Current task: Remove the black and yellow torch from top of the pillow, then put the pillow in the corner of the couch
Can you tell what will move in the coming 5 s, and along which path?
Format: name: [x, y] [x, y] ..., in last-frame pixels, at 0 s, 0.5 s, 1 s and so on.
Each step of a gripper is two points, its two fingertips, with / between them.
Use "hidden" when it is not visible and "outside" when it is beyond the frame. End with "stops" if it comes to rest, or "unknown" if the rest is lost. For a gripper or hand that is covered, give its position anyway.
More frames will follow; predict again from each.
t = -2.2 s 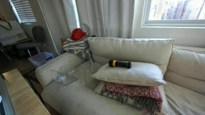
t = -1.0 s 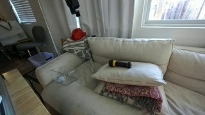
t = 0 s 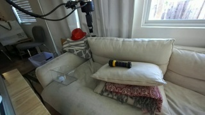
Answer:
black and yellow torch: [120, 64] [120, 64] [120, 64] [120, 64] [120, 64] [120, 65] [120, 65] [119, 69] [114, 88] [110, 100] [111, 99]
gripper: [92, 33]/[92, 29] [95, 40]/[96, 36] [107, 51]/[107, 46] [116, 58]/[116, 52] [118, 64]/[118, 58] [118, 67]/[119, 63] [119, 67]/[119, 64] [118, 67]/[119, 65] [108, 75]/[109, 72] [101, 80]/[102, 77] [107, 76]/[111, 70]

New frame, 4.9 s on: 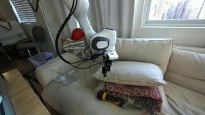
cream pillow: [130, 74] [130, 74] [130, 74] [130, 74] [130, 74] [130, 74] [128, 72] [125, 67] [112, 59] [99, 56] [95, 55]
gripper: [105, 77]/[108, 72] [111, 77]/[114, 70] [112, 79]/[114, 71] [112, 79]/[115, 70] [115, 81]/[117, 72] [116, 82]/[117, 73] [117, 77]/[117, 74] [113, 64]/[113, 63] [102, 52]/[102, 51] [92, 47]/[92, 47] [92, 47]/[92, 47]

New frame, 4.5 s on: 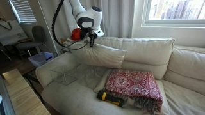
cream pillow: [98, 56] [95, 55] [93, 54] [91, 55] [92, 56] [94, 55] [95, 55] [96, 55] [96, 55] [96, 54] [96, 53]
gripper: [92, 47]/[92, 47] [92, 47]/[92, 47] [88, 46]/[88, 45] [84, 45]/[84, 44] [86, 48]/[87, 47] [90, 45]/[90, 44] [91, 44]/[91, 40] [93, 43]/[94, 38] [94, 43]/[94, 42] [95, 42]/[95, 42] [96, 40]/[96, 40]

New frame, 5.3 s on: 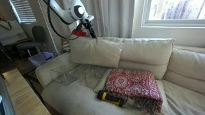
cream pillow: [96, 52] [94, 52] [89, 57] stops
gripper: [96, 39]/[96, 38] [89, 39]/[89, 39] [89, 45]/[89, 45] [87, 45]/[87, 44] [88, 45]/[88, 43] [88, 43]/[88, 37] [90, 40]/[89, 34] [94, 39]/[92, 34] [95, 36]/[91, 32] [94, 34]/[89, 31] [91, 34]/[84, 31]

